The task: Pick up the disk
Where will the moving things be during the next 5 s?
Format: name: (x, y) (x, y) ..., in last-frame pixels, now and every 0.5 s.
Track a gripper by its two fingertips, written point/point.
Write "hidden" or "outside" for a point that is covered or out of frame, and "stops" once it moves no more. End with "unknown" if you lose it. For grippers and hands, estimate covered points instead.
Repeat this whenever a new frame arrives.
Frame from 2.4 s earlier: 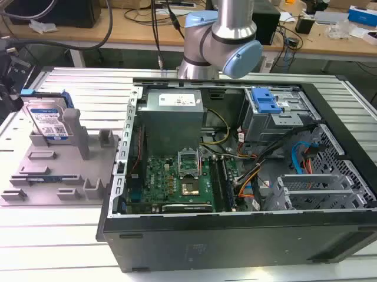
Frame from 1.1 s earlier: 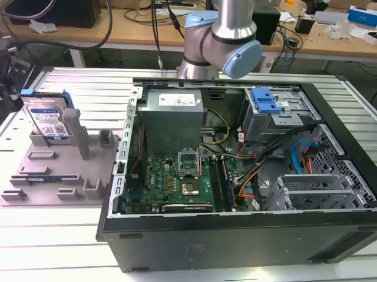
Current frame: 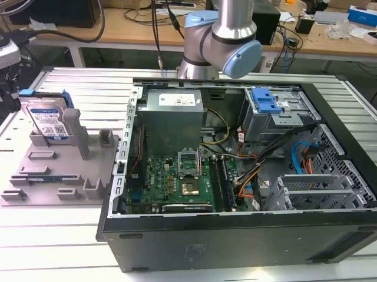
black robot gripper: (19, 109)/(9, 112) (20, 109)/(9, 112) (21, 109)/(9, 113) (22, 108)/(9, 114) (22, 108)/(9, 115) (23, 106)/(8, 116) (25, 105)/(7, 118) (24, 105)/(8, 119) (23, 105)/(10, 119) (22, 105)/(10, 120) (26, 99)/(15, 113)

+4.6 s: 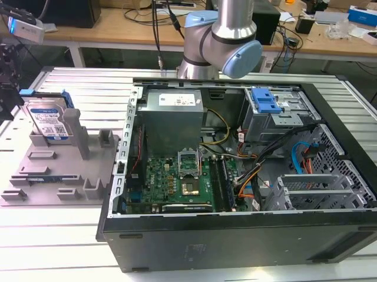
black robot gripper: (22, 105)/(11, 120) (27, 98)/(16, 112) (32, 91)/(22, 103) (36, 85)/(26, 97) (33, 82)/(23, 94) (31, 84)/(21, 96) (30, 86)/(21, 97) (31, 87)/(22, 100) (32, 89)/(23, 102) (33, 91)/(24, 104) (34, 93)/(26, 106)

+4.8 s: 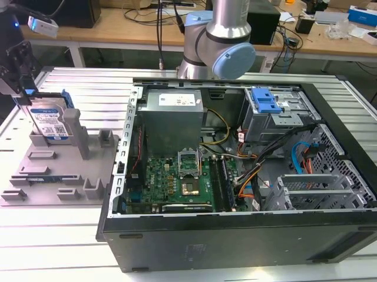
black robot gripper: (34, 93)/(26, 105) (34, 94)/(27, 106) (35, 96)/(28, 108) (37, 98)/(29, 110) (36, 100)/(30, 110) (36, 101)/(31, 111) (35, 103)/(31, 111) (35, 104)/(32, 112) stops

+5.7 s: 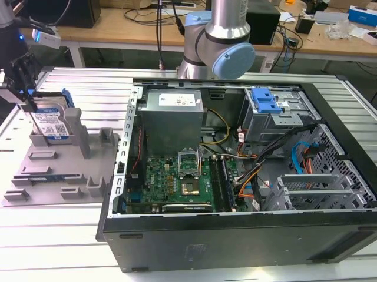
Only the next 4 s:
hard disk in blue caddy: (51, 118) (49, 115) (48, 113) (47, 110) (43, 103) (38, 93) (33, 82) (26, 67) (16, 47)
black robot gripper: (34, 106)/(32, 112) (33, 104)/(30, 109) (31, 101)/(28, 107) (29, 99)/(27, 104) (24, 90)/(21, 95) (17, 79)/(14, 84) (10, 67)/(7, 72) (5, 59)/(2, 64) outside

